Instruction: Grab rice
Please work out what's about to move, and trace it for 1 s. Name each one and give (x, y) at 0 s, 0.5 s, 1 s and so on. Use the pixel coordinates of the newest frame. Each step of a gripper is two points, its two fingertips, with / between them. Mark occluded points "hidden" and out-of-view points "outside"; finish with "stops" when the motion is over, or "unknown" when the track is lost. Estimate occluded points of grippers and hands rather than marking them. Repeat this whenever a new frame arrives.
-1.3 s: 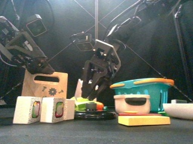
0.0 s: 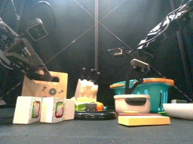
robot's right gripper: (125, 95)/(126, 94) (126, 103)/(126, 101) (126, 103)/(127, 101)

